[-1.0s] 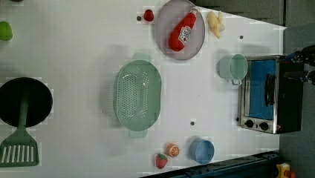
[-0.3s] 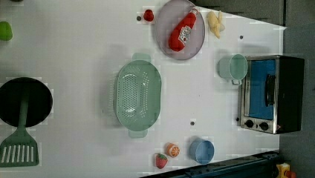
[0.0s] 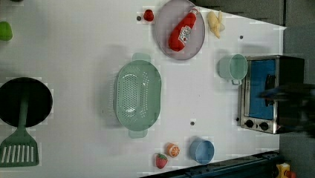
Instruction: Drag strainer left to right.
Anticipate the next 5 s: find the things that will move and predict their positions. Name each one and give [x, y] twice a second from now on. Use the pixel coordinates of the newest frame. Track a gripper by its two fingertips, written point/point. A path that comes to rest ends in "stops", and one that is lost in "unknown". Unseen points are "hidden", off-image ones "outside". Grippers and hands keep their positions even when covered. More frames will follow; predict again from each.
green oval strainer: [138, 95] [138, 95] [138, 95] [139, 96] [140, 97] [142, 96] [142, 95] [160, 93] [178, 92] [191, 93] [201, 94]
black robot gripper: [258, 96]/[277, 128] [166, 96]/[181, 125] [142, 87]/[148, 116] [129, 85]/[132, 110] [129, 93]/[131, 112] [131, 89]/[133, 111] [146, 81]/[146, 104] [165, 79]/[166, 101] [185, 77]/[186, 98] [197, 78]/[198, 98] [206, 79]/[207, 100]

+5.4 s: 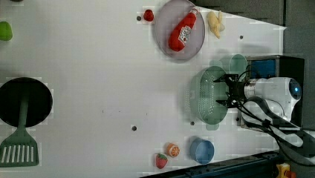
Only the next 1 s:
black robot gripper: [214, 81]/[216, 101] [234, 81]/[240, 102] [253, 82]/[262, 103]

